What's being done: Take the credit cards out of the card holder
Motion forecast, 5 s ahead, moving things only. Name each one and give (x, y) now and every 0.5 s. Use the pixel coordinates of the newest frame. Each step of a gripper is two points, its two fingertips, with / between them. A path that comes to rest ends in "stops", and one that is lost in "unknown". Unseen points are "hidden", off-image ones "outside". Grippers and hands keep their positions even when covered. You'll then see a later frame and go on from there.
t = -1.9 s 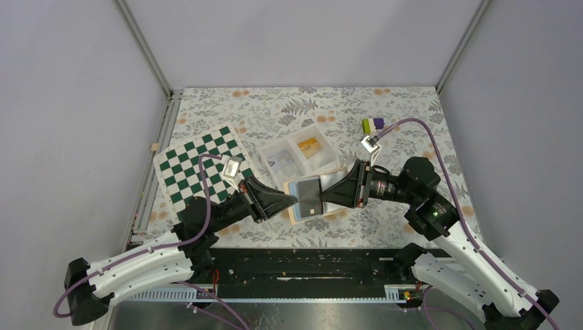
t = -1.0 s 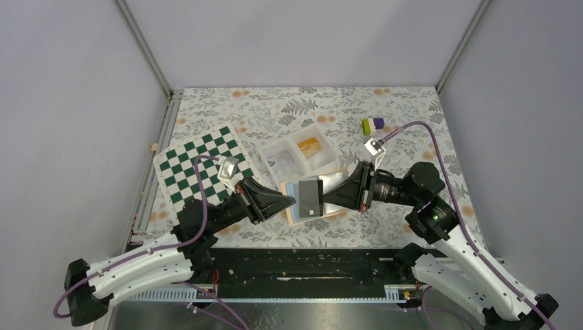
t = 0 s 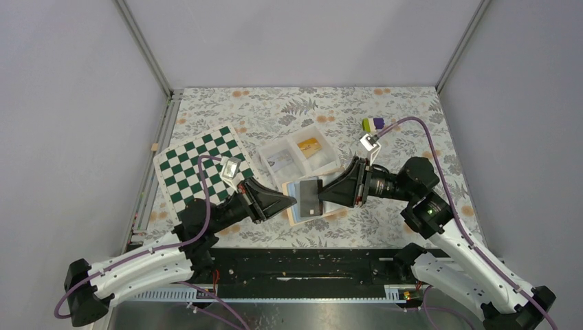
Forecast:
card holder with clear sleeves: (314, 198) (311, 194) (307, 190) (300, 191) (292, 193) (282, 190) (279, 189) (286, 192) (293, 193) (300, 193) (307, 192)
first black credit card: (311, 197) (316, 193) (322, 186) (335, 170) (350, 161) (362, 164) (370, 166) stops
robot's left gripper: (295, 197)/(295, 198) (292, 196)/(292, 197) (286, 188)/(286, 188) (282, 189)/(282, 189) (274, 193)/(275, 193) (261, 189)/(261, 189) (260, 189)/(260, 189) (265, 189)/(266, 190) (281, 194)/(281, 194) (287, 190)/(288, 190) (291, 191)/(291, 191)
robot's right gripper: (318, 195)/(318, 191) (319, 190)/(319, 190) (333, 179)/(333, 179) (343, 167)/(343, 167) (360, 158)/(360, 158) (371, 169)/(371, 169) (377, 166)/(378, 168) (385, 154)/(389, 162) (344, 174)/(354, 178) (308, 191)/(322, 190) (301, 194)/(318, 191)

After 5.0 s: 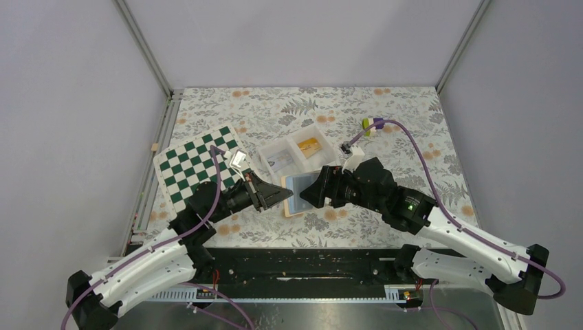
robot's right gripper: (301, 194)/(318, 191) (298, 192)/(314, 190) (305, 190)/(310, 190) (318, 187)/(324, 186) (297, 195)/(317, 188) (292, 195)/(310, 188) (300, 192)/(307, 190) (318, 185)/(323, 183) (303, 192)/(314, 186) (289, 194)/(305, 186) (300, 190)/(311, 184)

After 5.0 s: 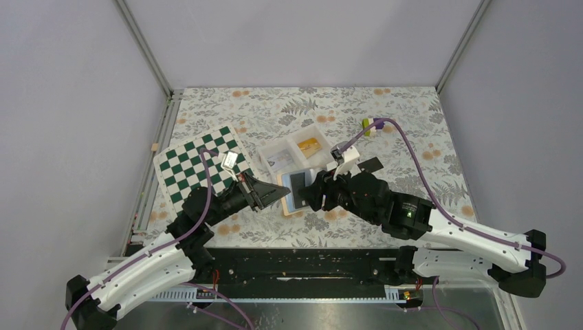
second black credit card: (301, 190) (301, 190) (302, 190) (301, 191) (300, 191) (298, 191) (297, 189) (298, 187) (302, 184) (309, 181) (317, 176)
robot's right gripper: (300, 190)/(311, 185) (324, 183)/(336, 178) (309, 203)/(319, 193) (306, 198)/(313, 190) (304, 199)/(313, 190) (304, 196)/(307, 193) (305, 191)/(305, 190) (308, 189)/(308, 189) (314, 185)/(314, 185) (318, 182)/(318, 182) (326, 178)/(326, 178)

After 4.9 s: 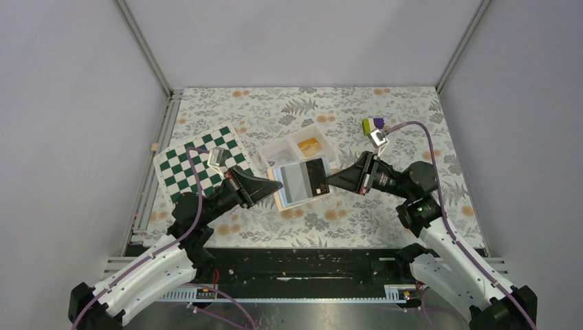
card holder with clear sleeves: (302, 182) (298, 184) (293, 191) (290, 193) (288, 195) (287, 196) (287, 197) (287, 196) (287, 195) (287, 191) (291, 192)
second black credit card: (317, 177) (321, 171) (333, 157) (353, 158) (369, 163) (373, 163) (373, 162) (372, 162) (372, 163) hidden (373, 163)
robot's left gripper: (281, 182)/(281, 182) (278, 184)/(278, 184) (276, 190)/(276, 190) (273, 192)/(273, 192) (271, 193)/(271, 194) (270, 195)/(271, 196) (270, 195)/(271, 195) (270, 195)/(271, 195) (270, 194)/(270, 194) stops
robot's right gripper: (325, 179)/(325, 179) (331, 172)/(331, 172) (341, 161)/(341, 161) (362, 159)/(362, 159) (376, 168)/(376, 168) (377, 170)/(377, 170) (378, 168)/(378, 168) (379, 168)/(379, 173) (381, 145)/(384, 155) (328, 175)/(333, 172) (295, 209)/(307, 198)

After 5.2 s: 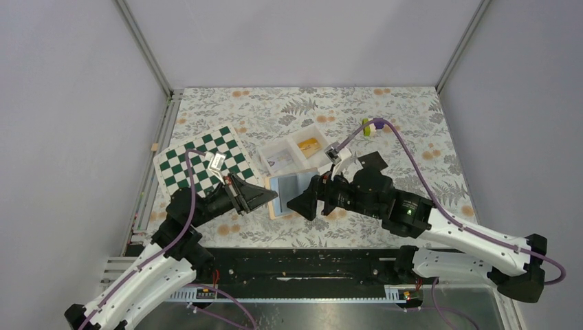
robot's right gripper: (287, 203)/(303, 192) (283, 202)/(300, 192) (290, 195)/(294, 193) (298, 190)/(312, 182) (282, 200)/(299, 188) (285, 196)/(294, 190) (300, 190)/(301, 189) (292, 198)/(311, 183) (280, 202)/(297, 189) (289, 193)/(295, 190) (301, 189)/(301, 189)

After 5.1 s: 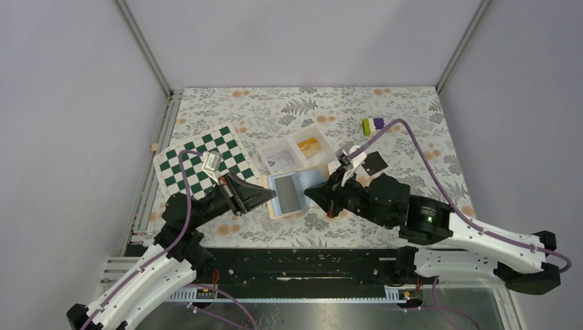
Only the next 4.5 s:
robot's right gripper: (305, 190)/(305, 190) (314, 197)/(318, 191) (280, 211)/(290, 199) (280, 203)/(299, 186) (289, 201)/(306, 186) (283, 205)/(303, 187) (282, 201)/(298, 188) (300, 191)/(317, 180) (325, 191)/(340, 180) (294, 203)/(301, 194)

